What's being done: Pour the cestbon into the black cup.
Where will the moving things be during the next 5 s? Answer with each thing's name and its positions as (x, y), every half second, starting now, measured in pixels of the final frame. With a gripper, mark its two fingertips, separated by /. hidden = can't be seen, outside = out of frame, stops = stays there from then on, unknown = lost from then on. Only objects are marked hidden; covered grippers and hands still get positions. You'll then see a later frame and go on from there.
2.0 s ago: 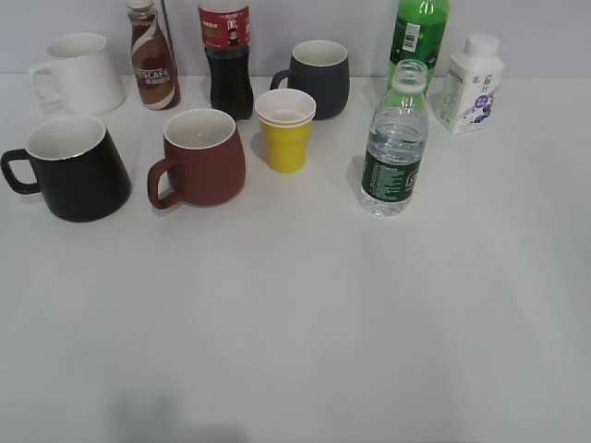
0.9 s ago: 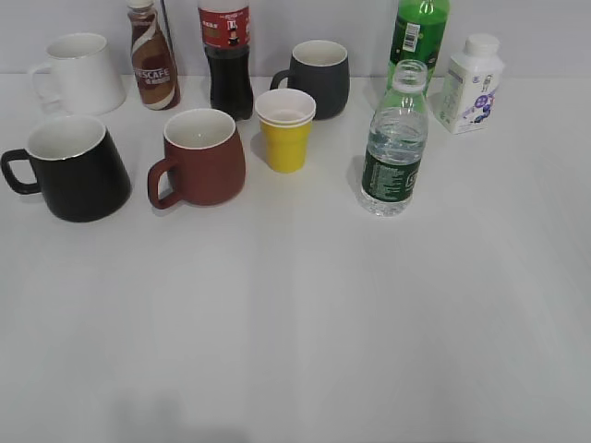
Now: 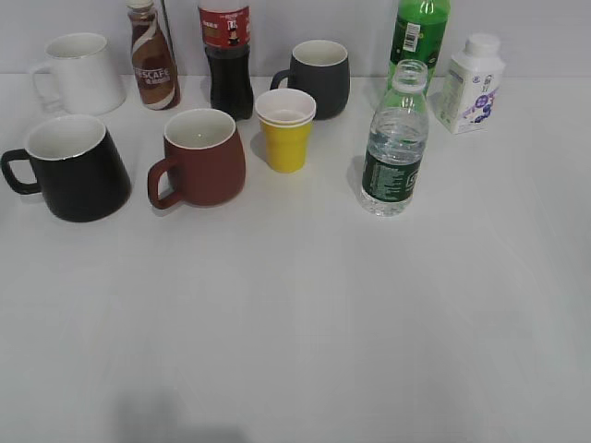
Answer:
black mug with white interior: (74, 169) (74, 169) (74, 169) (74, 169) (73, 168) (65, 145) (50, 97) (44, 73) (43, 68) (43, 64) (53, 83)
robot's left gripper: outside outside outside outside/(19, 180) (5, 160)/(30, 158) (21, 142)/(24, 142) outside outside outside outside outside
robot's right gripper: outside outside outside outside outside outside outside (458, 104)/(522, 85) (404, 142)/(460, 128) (378, 151)/(432, 143) (366, 149)/(405, 146)

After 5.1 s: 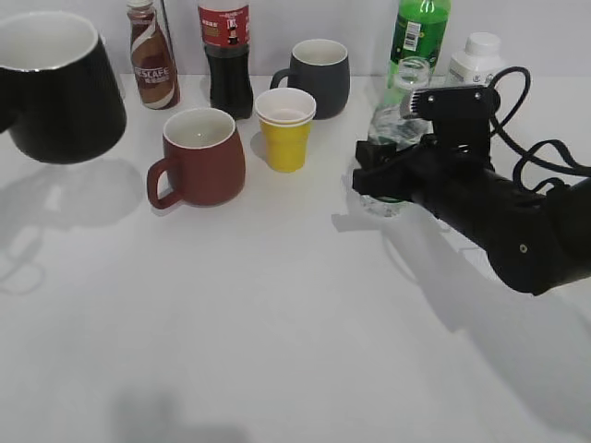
black mug with white interior: (55, 88) (166, 159) (193, 190) (219, 222) (226, 226) (228, 227) (226, 223) (201, 190) (101, 95) (91, 125) (99, 155)
clear Cestbon water bottle with green label: (395, 140) (346, 53) (339, 66) (332, 79) (327, 70) (323, 59) (317, 51) (324, 45) (385, 29) (413, 64) (415, 75)
robot's left gripper: outside/(2, 51) (140, 105)/(143, 107) (162, 137)/(165, 139) (188, 163)/(192, 165) (191, 164)/(194, 166) (193, 162)/(196, 165) (193, 162)/(197, 165) (173, 135)/(176, 137) (38, 49)/(41, 49) (46, 107)/(49, 108) (56, 140)/(59, 140)
robot's right gripper: (361, 150)/(398, 145) (326, 87)/(357, 46) (318, 68)/(332, 9) (301, 103)/(303, 45) (308, 102)/(300, 45) (315, 79)/(305, 22) (310, 64)/(301, 4) (273, 76)/(295, 20) (342, 10)/outside (377, 66)/(416, 52) (377, 77)/(416, 63)

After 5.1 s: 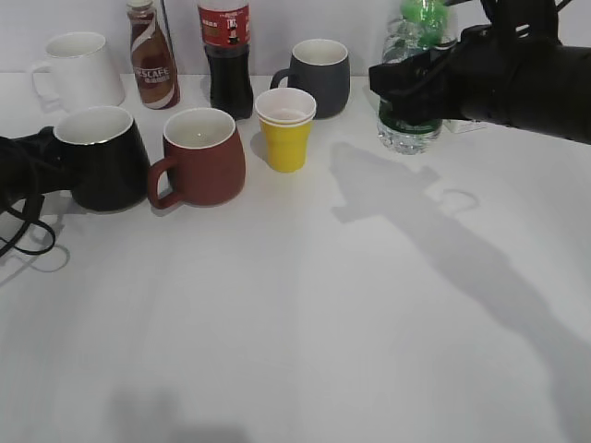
clear Cestbon water bottle with green label: (415, 75) (415, 75) (415, 67) (403, 107) (394, 137) stops
robot's left gripper: (56, 139)/(59, 140) (46, 136)/(63, 137) (30, 141)/(49, 142) (6, 151)/(27, 152) (5, 134)/(26, 136) outside outside stops
robot's right gripper: (377, 77)/(416, 63) (377, 76)/(416, 63) (379, 69)/(419, 58) (377, 136)/(412, 128) (358, 140)/(403, 126) (405, 15)/outside outside outside stops

